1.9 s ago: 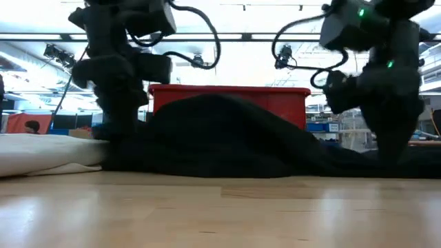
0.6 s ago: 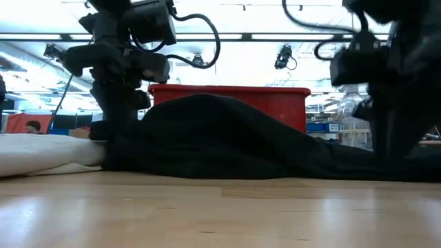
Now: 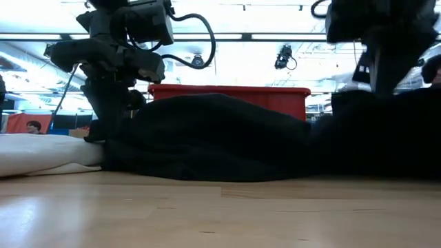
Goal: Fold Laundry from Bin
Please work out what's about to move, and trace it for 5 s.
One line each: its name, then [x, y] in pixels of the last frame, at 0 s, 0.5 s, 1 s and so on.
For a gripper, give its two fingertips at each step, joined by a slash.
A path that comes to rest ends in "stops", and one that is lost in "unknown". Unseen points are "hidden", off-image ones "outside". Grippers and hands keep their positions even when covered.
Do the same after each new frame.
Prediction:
black shirt: [286, 138] [296, 133] [267, 144] [255, 148] [255, 148] [255, 148] [256, 149] [240, 137] [226, 116] [215, 108] [204, 107]
robot's left gripper: [111, 134]/[111, 134] [112, 134]/[112, 134] [114, 132]/[114, 132] [144, 97]/[144, 97] [190, 143]/[178, 143] [214, 156]/[204, 161] [213, 176]/[202, 182] [196, 125]/[195, 125] outside outside outside
robot's right gripper: [374, 100]/[373, 100] [388, 85]/[388, 86] outside [422, 51]/[414, 69] outside outside outside outside [415, 67]/[410, 81] outside/[302, 14] outside/[243, 5]

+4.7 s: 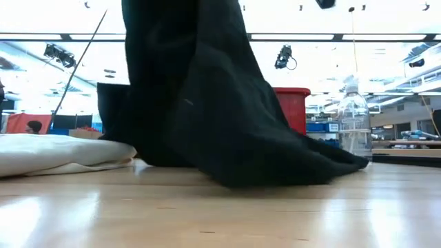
black shirt: [207, 107] [202, 107] [197, 107] [193, 107] [195, 107] [206, 111] [215, 115] [213, 120] [208, 125] [204, 124] [203, 124]
robot's left gripper: outside outside outside outside outside outside outside outside outside [172, 0]/[172, 0] [166, 5]/[166, 5]
robot's right gripper: outside [231, 62]/[234, 70] [225, 66]/[227, 70] [210, 70]/[215, 77] [207, 71]/[208, 77] [218, 75]/[218, 75] [364, 73]/[365, 73] [333, 42]/[337, 52] [238, 42]/[241, 54] [198, 126]/[200, 128] [164, 167]/[170, 160]

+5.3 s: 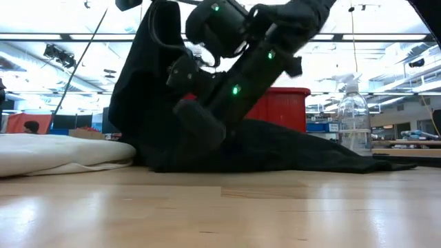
black shirt: [203, 124] [227, 93] [215, 103] [203, 113] [194, 122] [196, 128] [186, 130] [186, 130] [183, 128] [203, 114] [228, 96]
robot's left gripper: [164, 5]/[164, 5] outside outside outside [124, 31]/[124, 31] [128, 38]/[128, 38] [127, 38]/[127, 38] [127, 40]/[127, 40] [113, 38]/[113, 36] [105, 37]/[105, 36] [118, 4]/[117, 4]
robot's right gripper: [176, 160]/[176, 159] outside outside outside [378, 109]/[381, 113] [348, 80]/[346, 87] [365, 102]/[369, 109] [404, 122]/[382, 130] [393, 184]/[372, 177] [389, 184]/[389, 184] outside

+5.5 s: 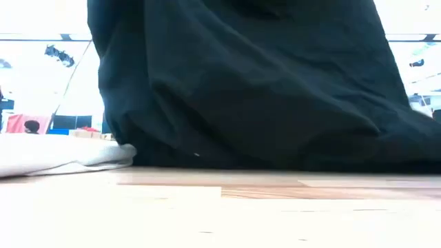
black shirt: [254, 79] [264, 80] [249, 75] [224, 69] [210, 69] [203, 72] [227, 85] [220, 95] [217, 131] [213, 142] [210, 152]
robot's left gripper: outside outside outside outside outside outside outside [51, 12]/[51, 11] [137, 66]/[137, 66] [150, 92]/[151, 91] [132, 84]/[135, 79]
robot's right gripper: outside outside outside outside outside outside outside [397, 15]/[397, 15] [318, 73]/[318, 73] [305, 111]/[306, 111] [300, 113]/[307, 115]

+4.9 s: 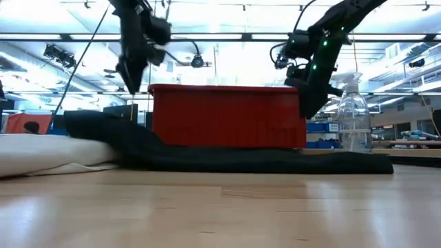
black shirt: [210, 152] [210, 152] [210, 152] [210, 152] [210, 149] [209, 148] [229, 128] [261, 76] [254, 75] [245, 77] [246, 96]
robot's left gripper: [132, 93]/[136, 91] [106, 87]/[103, 80] [81, 121]/[73, 119] [73, 134]/[68, 133] [84, 99]/[84, 99] [82, 93]/[82, 93] [77, 57]/[77, 57] outside outside outside [51, 24]/[51, 24]
robot's right gripper: [302, 118]/[308, 118] [307, 106]/[311, 110] [324, 115]/[329, 121] [336, 117]/[341, 123] [373, 124]/[368, 126] [370, 177]/[361, 170] [372, 91]/[372, 91] outside outside outside [433, 48]/[433, 49]

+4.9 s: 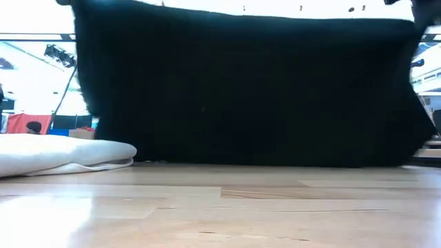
black shirt: [248, 90] [237, 119] [225, 149] [214, 179] [214, 179] [214, 179] [214, 179] [212, 176] [210, 174] stops
robot's left gripper: [74, 12]/[74, 12] outside outside [71, 81]/[62, 71] [116, 108]/[110, 98] [114, 130]/[104, 121] [105, 140]/[100, 136] [129, 112]/[129, 112] [129, 111]/[129, 111] [113, 115]/[113, 115] [120, 113]/[120, 113]
robot's right gripper: [418, 33]/[418, 34] outside outside outside [366, 116]/[367, 122] [340, 117]/[344, 122] [355, 130]/[356, 133] [356, 145]/[353, 146] [365, 160]/[365, 160] [358, 113]/[358, 113] [377, 156]/[383, 158]

